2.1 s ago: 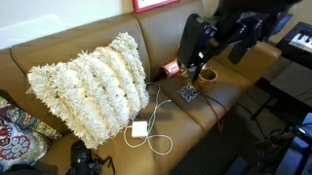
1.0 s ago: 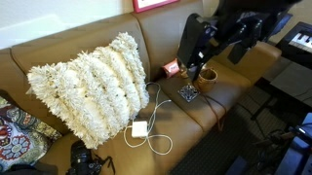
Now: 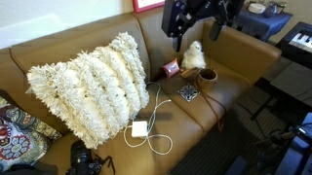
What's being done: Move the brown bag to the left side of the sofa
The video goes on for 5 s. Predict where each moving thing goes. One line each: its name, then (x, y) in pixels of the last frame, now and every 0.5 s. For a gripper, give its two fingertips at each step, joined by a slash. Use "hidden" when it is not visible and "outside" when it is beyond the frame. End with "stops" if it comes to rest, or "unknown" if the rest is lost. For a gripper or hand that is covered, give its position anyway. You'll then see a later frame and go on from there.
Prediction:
gripper: (208, 37)/(176, 47) (183, 22)/(155, 29) (199, 22)/(175, 27) (220, 26)/(197, 28) (227, 36)/(204, 37) (225, 64)/(204, 66) (217, 73)/(198, 74) (207, 47)/(189, 47) (221, 37)/(202, 37) (232, 38)/(214, 37) (227, 55)/(209, 55)

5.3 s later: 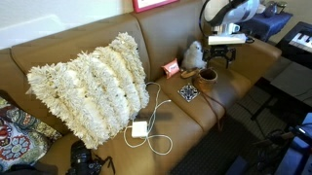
gripper: (226, 67)/(208, 67) (220, 75)/(203, 75) (206, 66)/(189, 66) (202, 46)/(185, 46) (223, 44)/(206, 44) (228, 46)/(211, 46) (227, 60)/(211, 61) (227, 72)/(211, 72) (226, 78)/(210, 79) (224, 80)/(208, 81) (223, 80)/(208, 81)

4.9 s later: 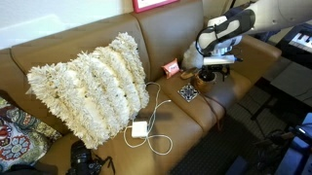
gripper: (223, 80)/(208, 81) (221, 81)/(206, 82) (219, 85)/(204, 85) (218, 85)/(203, 85) (218, 85)/(203, 85) (219, 85)/(204, 85) (217, 86)/(202, 86) (216, 86)/(204, 86) (213, 85)/(208, 85) (213, 85)/(211, 85) (218, 84)/(207, 85)

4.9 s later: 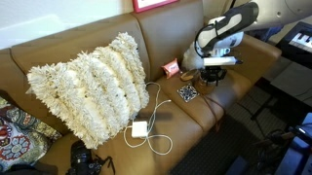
gripper: (217, 85)/(208, 85) (223, 83)/(207, 83) (228, 80)/(213, 79) (228, 79)/(212, 78) (230, 83)/(214, 81) (230, 81)/(214, 80) (228, 88)/(213, 87) (227, 88)/(212, 87) (226, 88)/(212, 87) (221, 89)/(214, 89) (216, 86)/(214, 85)

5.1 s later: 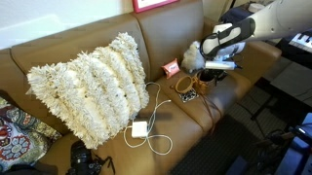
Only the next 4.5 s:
brown woven bag with lid and strap: (199, 84) (194, 79) (187, 79) (182, 82) (179, 86) (179, 89) (181, 91) stops
gripper: (216, 85)/(213, 85) (208, 77)/(205, 77) (202, 78)/(199, 78) (196, 80)/(193, 80) (192, 83)/(189, 83) (194, 86)/(191, 86) (198, 85)/(188, 86) (201, 82)/(187, 84) (200, 69)/(185, 71) (199, 60)/(183, 61)

